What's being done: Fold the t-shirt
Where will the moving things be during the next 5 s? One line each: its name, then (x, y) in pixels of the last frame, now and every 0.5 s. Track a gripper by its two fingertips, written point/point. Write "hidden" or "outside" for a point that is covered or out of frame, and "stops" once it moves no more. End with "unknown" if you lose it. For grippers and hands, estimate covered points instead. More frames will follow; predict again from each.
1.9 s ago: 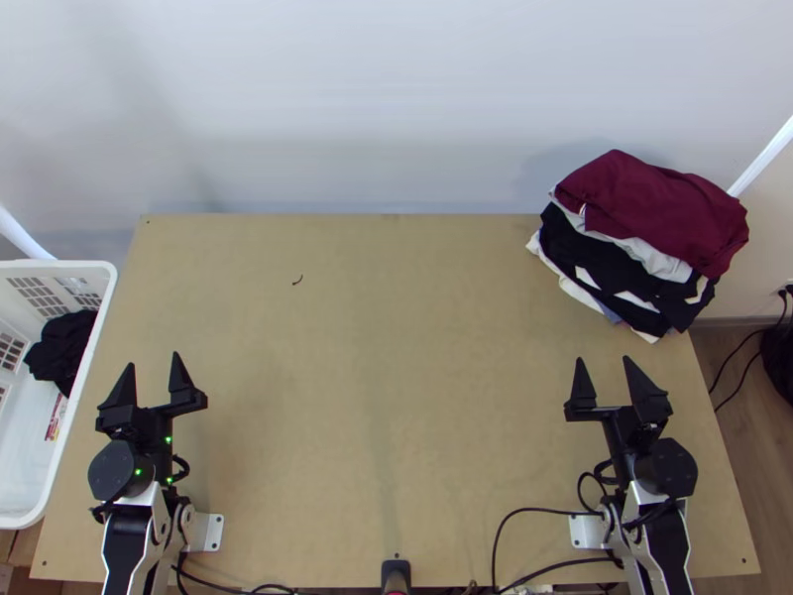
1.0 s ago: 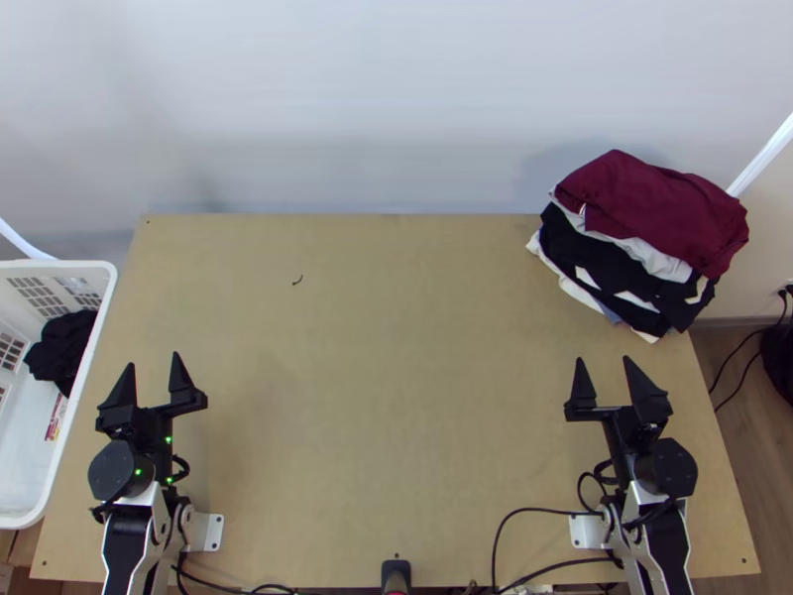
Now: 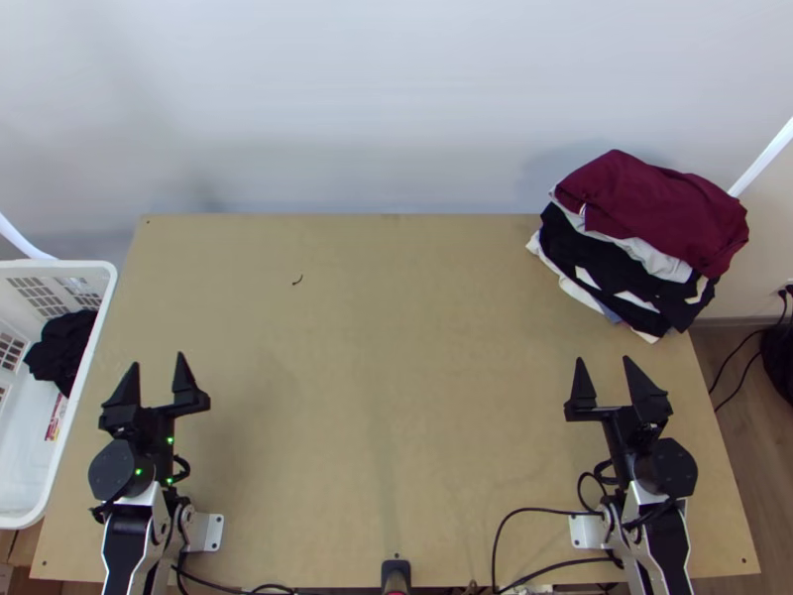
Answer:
black printed t-shirt: (64, 351) (64, 351) (64, 351) (64, 351) (64, 351) (64, 351) (64, 351) (55, 348) (34, 358) (21, 352) (105, 252)
robot's left gripper: (166, 355)/(166, 355) (162, 355)/(162, 355) (38, 294)/(38, 294) outside (31, 324)/(31, 324) (66, 346)/(66, 346) (59, 350)/(59, 350) (16, 338)/(16, 338) outside outside outside

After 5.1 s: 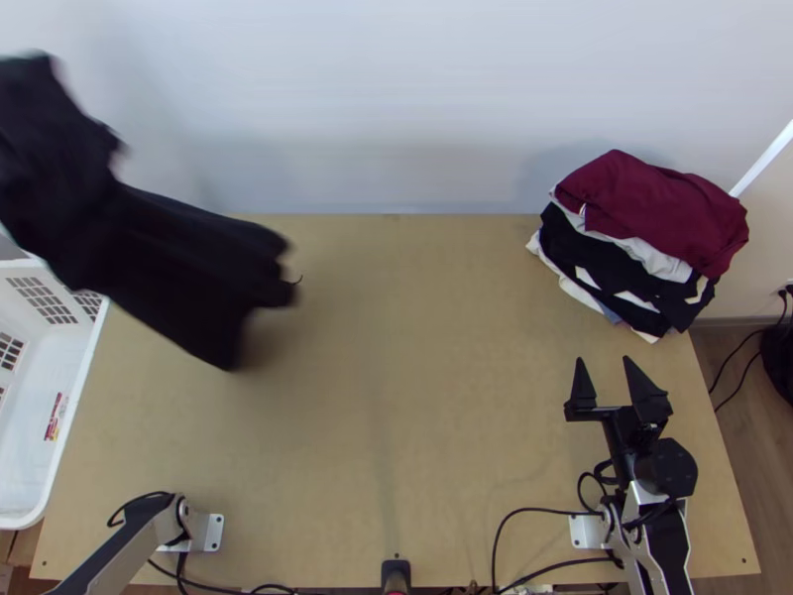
black printed t-shirt: (126, 228) (310, 362) (332, 367) (388, 369) (383, 376) stops
robot's left gripper: outside (251, 252)/(294, 254) (387, 305)/(395, 308) (522, 319)/(522, 319) (417, 264)/(417, 264) (272, 324)/(272, 324) (230, 328)/(230, 328) (219, 337)/(219, 337) (216, 329)/(216, 329) (210, 324)/(210, 324) (209, 320)/(209, 320)
robot's right gripper: (603, 355)/(603, 355) (603, 355)/(603, 355) (603, 355)/(603, 355) (603, 355)/(603, 355) (603, 355)/(603, 355) (603, 355)/(603, 355) (603, 355)/(603, 355) (602, 355)/(602, 355) (600, 356)/(600, 356) (553, 341)/(553, 341) (512, 340)/(512, 340)

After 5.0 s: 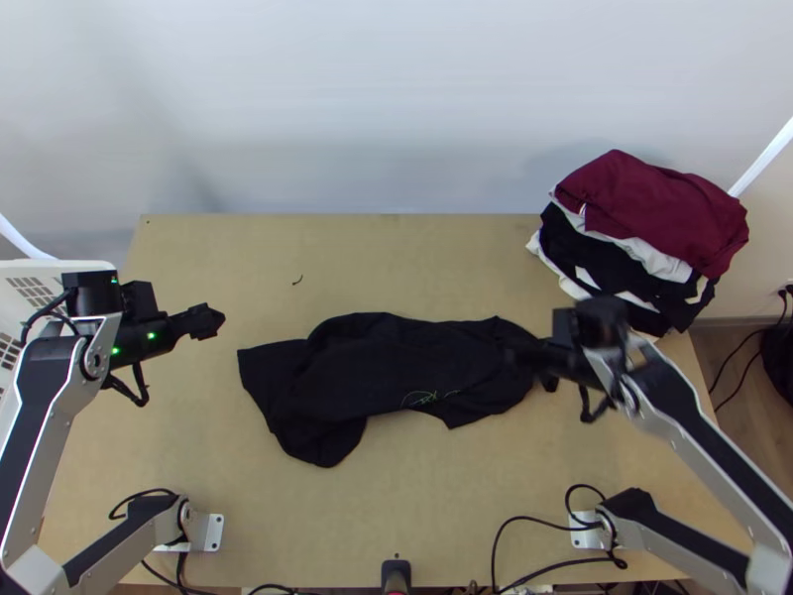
black printed t-shirt: (383, 376) (383, 376) (383, 376) (383, 376) (383, 376) (382, 375) (380, 375) (383, 371) (387, 350) (397, 336) (385, 340)
robot's left gripper: (209, 320)/(209, 320) (207, 319)/(207, 319) (206, 320)/(206, 320) (220, 317)/(220, 317) (228, 316)/(228, 316) (226, 318)/(226, 318) (267, 341)/(267, 341) (329, 374)/(329, 374) (307, 289)/(307, 289) (290, 233)/(290, 233) (261, 292)/(261, 292)
robot's right gripper: (512, 340)/(512, 340) (499, 357)/(499, 357) (485, 348)/(485, 348) (507, 333)/(507, 333) (498, 349)/(498, 349) (492, 349)/(492, 349) (520, 340)/(520, 340) (524, 350)/(524, 350) (526, 332)/(526, 332) (516, 295)/(516, 295) (471, 317)/(471, 317)

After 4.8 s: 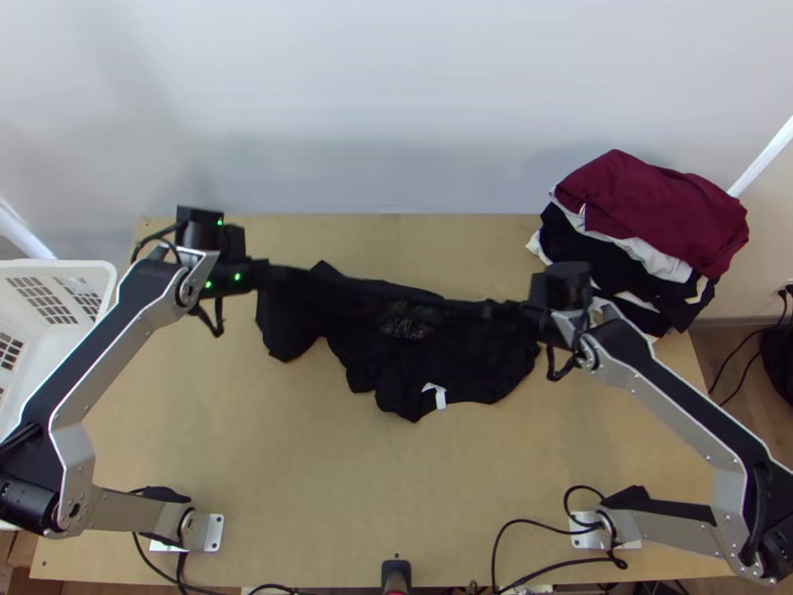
black printed t-shirt: (399, 336) (359, 347) (359, 352) stops
robot's left gripper: (279, 270)/(279, 270) (209, 332)/(253, 339) (238, 348)/(238, 348) (238, 346)/(238, 346) (235, 347)/(235, 347) (232, 346)/(232, 346) (232, 347)/(232, 347) (230, 346)/(230, 346) (228, 346)/(228, 346) (224, 344)/(224, 344) (221, 345)/(221, 345)
robot's right gripper: (492, 305)/(492, 305) (432, 362)/(432, 362) (450, 352)/(450, 352) (497, 336)/(497, 336) (496, 356)/(496, 356) (491, 362)/(491, 362) (464, 326)/(464, 326) (435, 303)/(435, 303) (447, 321)/(447, 321) (477, 355)/(477, 355) (471, 360)/(471, 360)

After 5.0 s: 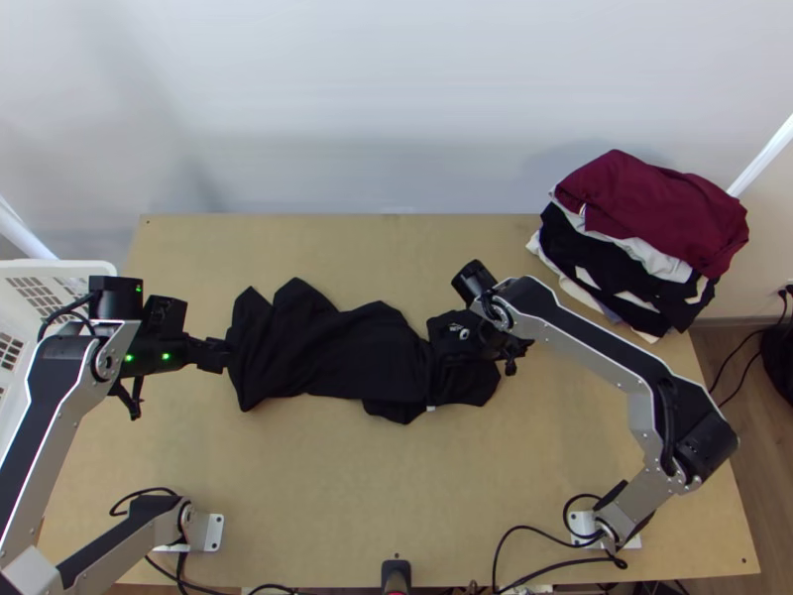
black printed t-shirt: (357, 353) (357, 353) (362, 355) (362, 354) (364, 353) (363, 324) (356, 256) (356, 236) (361, 269) (364, 309) (367, 349)
robot's left gripper: (221, 345)/(221, 345) (220, 346)/(220, 346) (302, 304)/(302, 304) (354, 308)/(354, 308) (364, 312)/(364, 312) (334, 251)/(334, 251) (229, 134)/(282, 138) (123, 105)/(197, 104) (191, 316)/(246, 330) (254, 367)/(290, 382) (284, 407)/(284, 407)
robot's right gripper: (471, 359)/(471, 359) (475, 360)/(475, 360) (502, 372)/(502, 372) (501, 368)/(501, 368) (502, 360)/(502, 360) (504, 320)/(504, 320) (502, 187)/(515, 187) (539, 136)/(555, 136) (521, 271)/(534, 268) (500, 345)/(533, 339) (498, 350)/(542, 343)

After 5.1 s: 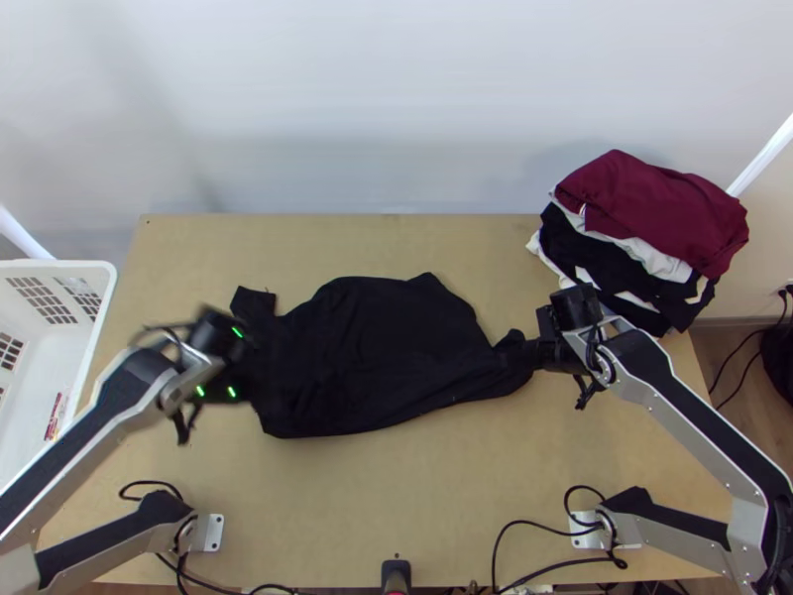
black printed t-shirt: (368, 357) (368, 357) (368, 357) (367, 353) (364, 318) (361, 235) (364, 163) (366, 152) (382, 265) (375, 389) (372, 416)
robot's left gripper: (276, 389)/(276, 389) (285, 361)/(285, 361) (289, 378)/(289, 378) (294, 376)/(294, 376) (224, 223)/(224, 223) (100, 132)/(166, 125) outside/(60, 25) outside outside outside (151, 295)/(151, 295)
robot's right gripper: (498, 352)/(543, 345) (507, 353)/(519, 351) (492, 355)/(536, 347) (499, 352)/(532, 346) (508, 281)/(542, 276) (558, 130)/(601, 130) outside outside outside (718, 223)/(740, 219) (545, 271)/(559, 269)

